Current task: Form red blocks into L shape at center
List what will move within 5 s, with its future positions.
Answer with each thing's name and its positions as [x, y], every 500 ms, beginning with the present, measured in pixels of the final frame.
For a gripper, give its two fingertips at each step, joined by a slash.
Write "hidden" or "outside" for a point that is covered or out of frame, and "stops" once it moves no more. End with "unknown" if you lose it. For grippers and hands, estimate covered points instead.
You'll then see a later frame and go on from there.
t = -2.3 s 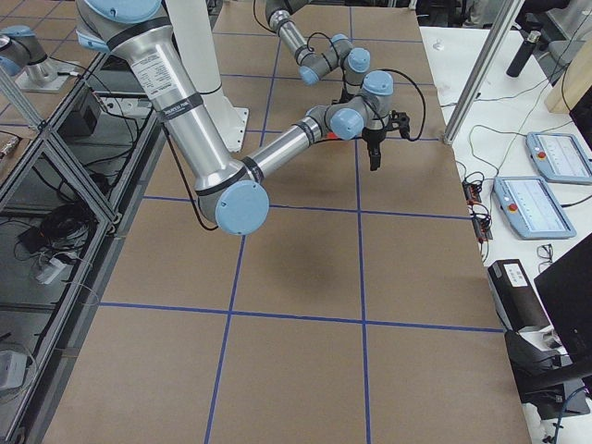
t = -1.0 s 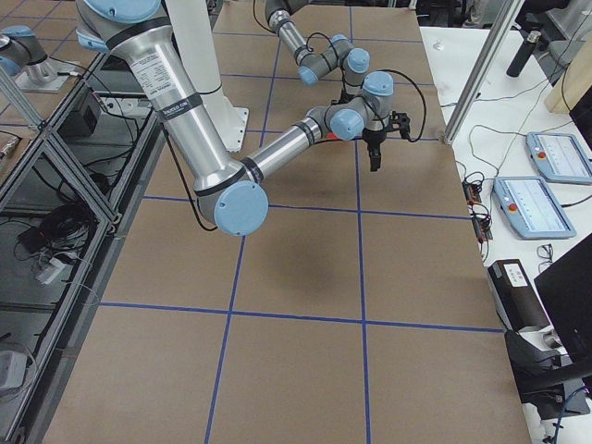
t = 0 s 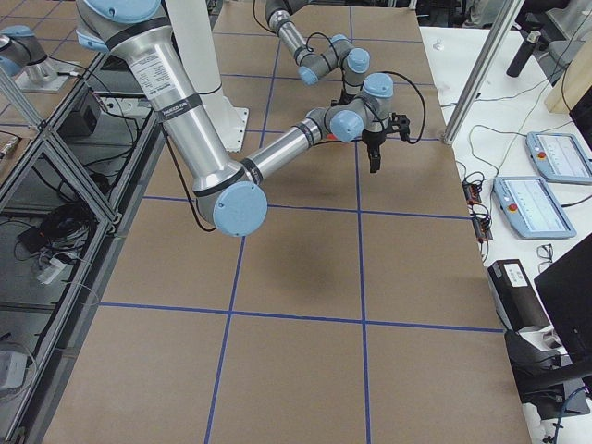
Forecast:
robot's left gripper: [338, 121]/[349, 123] [339, 121]/[350, 123] [339, 121]/[350, 123] [337, 120]/[352, 123] [337, 119]/[355, 122] [343, 102]/[363, 105] [348, 70]/[364, 79] [355, 32]/[363, 44] outside/[359, 8] outside outside
robot's right gripper: [370, 152]/[373, 172] [370, 152]/[373, 172] [370, 153]/[373, 172] [370, 153]/[373, 172] [371, 152]/[374, 172] [375, 150]/[378, 170] [377, 160]/[380, 179] [387, 178]/[391, 199] [394, 214]/[399, 240] [381, 253]/[385, 284] [359, 268]/[359, 301]

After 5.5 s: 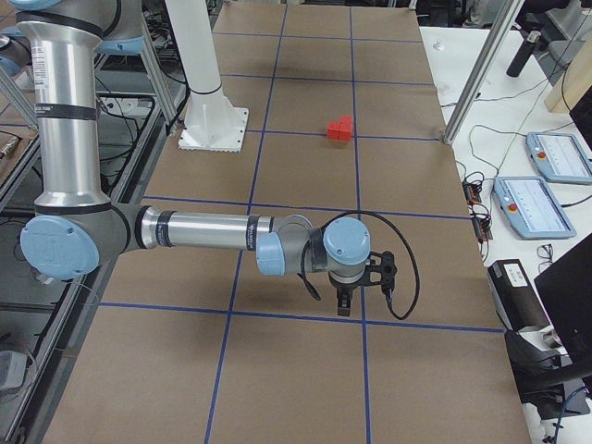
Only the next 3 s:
robot's right gripper: [345, 272]/[344, 306] [328, 274]/[325, 308] [324, 279]/[321, 313] [322, 282]/[319, 315] [322, 281]/[319, 315] [323, 278]/[320, 311] [323, 275]/[320, 308]

